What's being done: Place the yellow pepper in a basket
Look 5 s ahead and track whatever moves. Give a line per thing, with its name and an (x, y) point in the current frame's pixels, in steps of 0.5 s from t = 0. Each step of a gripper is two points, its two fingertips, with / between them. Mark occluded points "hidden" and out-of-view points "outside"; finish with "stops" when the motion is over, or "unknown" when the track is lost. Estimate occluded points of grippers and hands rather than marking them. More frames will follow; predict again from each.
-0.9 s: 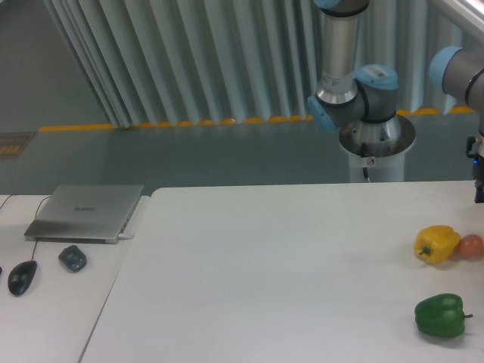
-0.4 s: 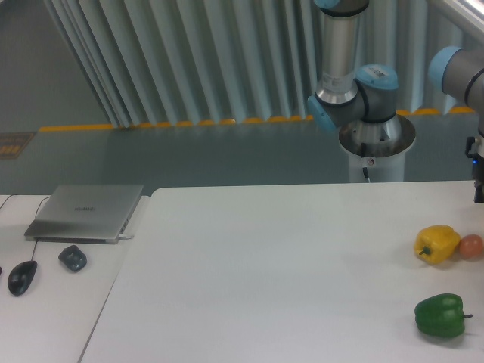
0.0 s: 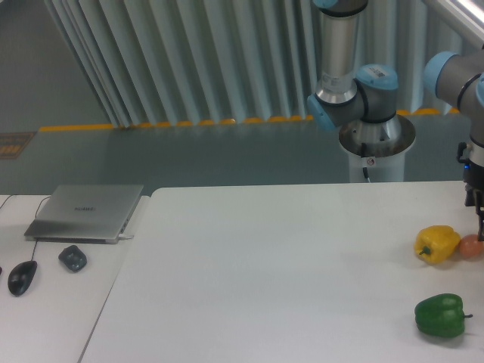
yellow bell pepper: (437, 244) (437, 244) (437, 244) (437, 244) (437, 244) (437, 244) (437, 244) (437, 244) (436, 245) (433, 244) (448, 233)
brown egg: (470, 247) (470, 247) (470, 247) (470, 247) (470, 247) (470, 247) (470, 247) (470, 247) (470, 247) (468, 246) (463, 239)
gripper: (476, 244)/(465, 211) (473, 244)/(446, 215) (454, 238)/(423, 212) (451, 237)/(420, 213) (449, 241)/(418, 217) (450, 247)/(419, 224) (446, 253)/(415, 230) (446, 256)/(415, 232) (447, 255)/(421, 235) (439, 257)/(419, 240) (450, 241)/(428, 225)

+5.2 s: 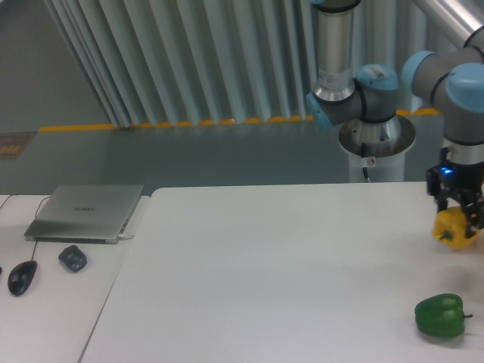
brown egg: (461, 237) (448, 231) (450, 232) (451, 233) (450, 233) (447, 230) (443, 227) (440, 226) (447, 231) (448, 231) (444, 229)
gripper: (459, 239)/(436, 222) outside outside outside outside outside outside outside outside outside outside

